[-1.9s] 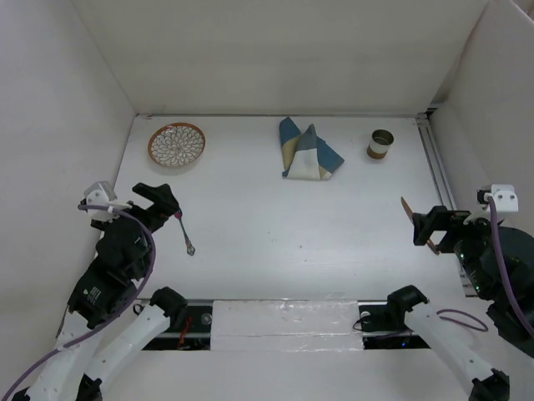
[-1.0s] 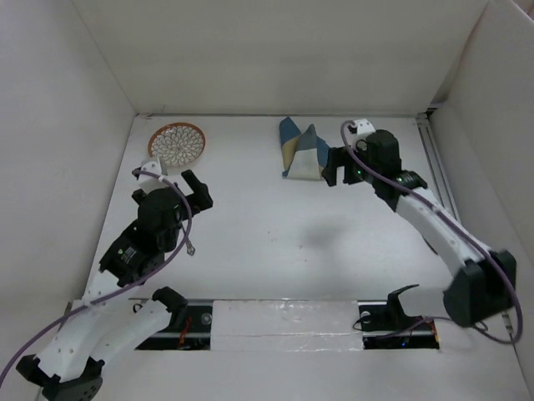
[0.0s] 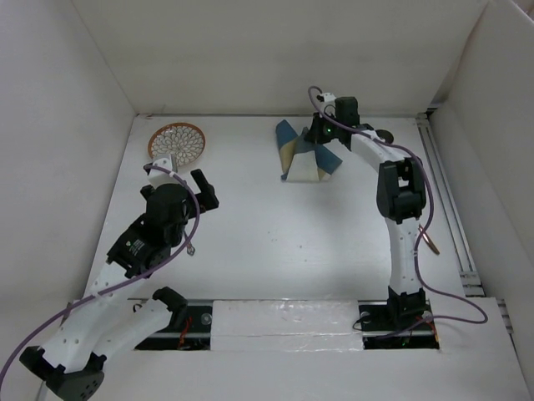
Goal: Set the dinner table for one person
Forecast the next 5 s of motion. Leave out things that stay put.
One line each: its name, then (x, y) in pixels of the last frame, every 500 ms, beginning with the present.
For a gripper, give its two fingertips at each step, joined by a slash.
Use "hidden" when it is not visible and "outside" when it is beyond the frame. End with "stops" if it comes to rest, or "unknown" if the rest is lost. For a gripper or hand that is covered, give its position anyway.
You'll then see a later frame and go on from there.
blue, tan and white placemat: (306, 154) (294, 152) (296, 204) (298, 221) (296, 221) (293, 221) (277, 226) (269, 230) (269, 230) (268, 230) (285, 216)
robot's left gripper: (178, 196)/(211, 186) (178, 196)/(211, 186) (179, 195)/(212, 186) (178, 195)/(211, 185) (182, 196)/(215, 187) (181, 195)/(214, 187) (176, 195)/(209, 185) (189, 196)/(219, 183) (227, 225)/(253, 213) (232, 224)/(258, 213) (232, 224)/(258, 212)
robot's right gripper: (305, 138)/(305, 138) (292, 138)/(292, 138) (286, 265)/(300, 246) (309, 224)/(334, 217) (296, 218)/(319, 217) (293, 216)/(296, 216) (245, 215)/(258, 209) (260, 199)/(282, 189) (270, 197)/(289, 189) (275, 196)/(278, 195) (309, 173)/(309, 173)

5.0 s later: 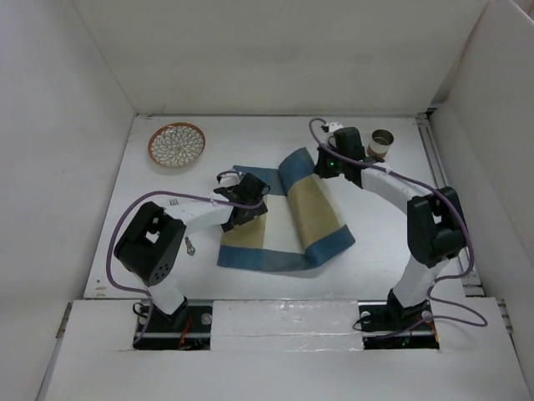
blue, tan and white placemat: (285, 216) (292, 216) (295, 212) (290, 192) (286, 182) stops
robot's left gripper: (232, 224)/(258, 212) (233, 222)/(258, 210) (232, 219)/(256, 204) (226, 197)/(246, 180) (223, 184)/(242, 166) (224, 185)/(244, 168) (224, 187)/(244, 170) (219, 170)/(240, 152) (179, 152)/(204, 128) (173, 170)/(200, 149) (175, 171)/(202, 150)
robot's right gripper: (314, 171)/(314, 171) (321, 189)/(348, 188) (317, 220)/(343, 220) (309, 182)/(333, 183) (311, 168)/(335, 169) (313, 162)/(337, 163) (315, 162)/(339, 162) (318, 142)/(344, 142) (316, 176)/(340, 175) (316, 176)/(340, 177) (313, 178)/(337, 179)

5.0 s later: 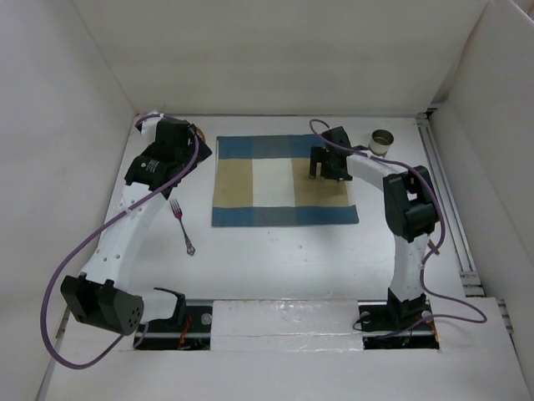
patterned plate with orange rim: (177, 145) (177, 145) (177, 145) (177, 145) (177, 145) (177, 145) (184, 143) (196, 117) (274, 142) (285, 161) (291, 168)
robot's left gripper: (175, 171)/(202, 150) (177, 171)/(204, 150) (159, 168)/(179, 143) (141, 180)/(153, 154) (142, 174)/(156, 150) (163, 171)/(166, 165) (172, 158)/(173, 157) (169, 134)/(170, 133) (253, 151)/(254, 150) (264, 167)/(265, 166) (272, 173)/(272, 173)
robot's right gripper: (313, 178)/(337, 179) (317, 176)/(342, 178) (314, 152)/(345, 150) (342, 171)/(373, 164) (338, 186)/(366, 174) (337, 189)/(364, 176) (335, 190)/(362, 177) (339, 190)/(366, 178) (345, 195)/(372, 184) (349, 200)/(376, 189) (351, 201)/(379, 191)

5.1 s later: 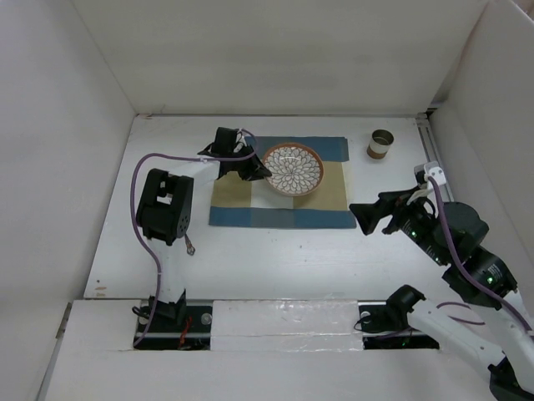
white and brown metal cup: (380, 144) (380, 144) (380, 144) (380, 144) (380, 144) (380, 144) (373, 142) (345, 128) (334, 142) stops
robot's left gripper: (270, 174)/(271, 173) (267, 178)/(268, 177) (255, 179)/(273, 163) (231, 168)/(254, 151) (166, 175)/(192, 156) (161, 191)/(188, 174) stops
robot's right gripper: (350, 202)/(378, 192) (350, 203)/(377, 193) (348, 203)/(375, 193) (340, 164)/(369, 164) (387, 110)/(412, 119) (386, 140)/(401, 146) (390, 145)/(390, 145) (351, 121)/(351, 121) (344, 138)/(344, 138) (334, 137)/(359, 140) (363, 123)/(393, 127)

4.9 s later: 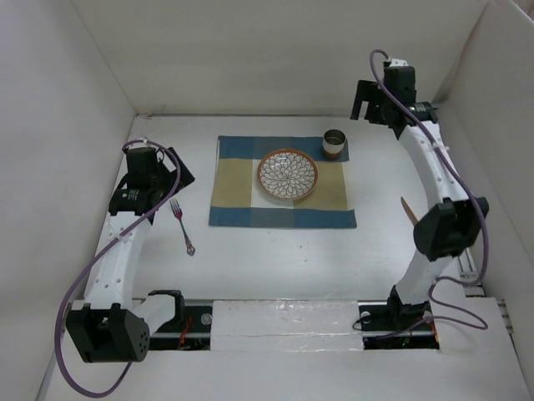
copper knife: (419, 226) (419, 226) (419, 226) (419, 226) (417, 226) (413, 226) (402, 218) (395, 212) stops
robot's right gripper: (356, 112)/(384, 116) (394, 185)/(419, 197) (405, 207)/(430, 221) (408, 208)/(434, 219) (395, 220)/(420, 225) (403, 224)/(417, 227) (391, 214)/(401, 215) (376, 203)/(397, 207) (384, 216)/(406, 217) (396, 224)/(413, 225) (390, 224)/(406, 223)

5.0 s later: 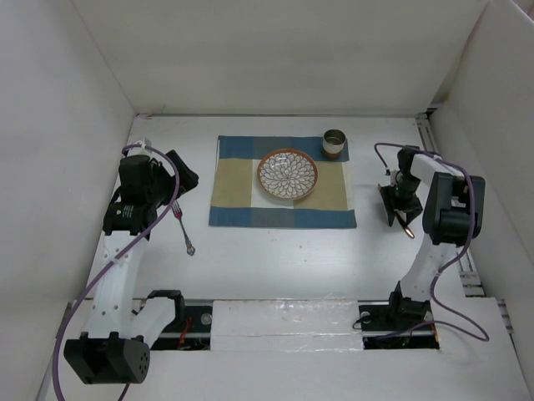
copper knife: (395, 211) (395, 211) (393, 211) (387, 197) (373, 179) (349, 184) (337, 191) (335, 192) stops
robot's left gripper: (169, 190)/(196, 175) (169, 190)/(196, 175) (170, 190)/(197, 176) (172, 190)/(199, 176) (172, 191)/(199, 176) (169, 191)/(197, 176) (169, 191)/(196, 176) (168, 191)/(196, 176) (163, 191)/(191, 175) (151, 207)/(175, 184) (168, 231)/(189, 210)
robot's right gripper: (389, 224)/(405, 223) (388, 220)/(399, 219) (393, 218)/(394, 218) (384, 211)/(386, 211) (378, 187)/(380, 187) (342, 194)/(344, 194) (335, 199)/(337, 200) (333, 200)/(335, 201) (323, 186)/(346, 191) (325, 176)/(354, 176) (305, 189)/(330, 182)

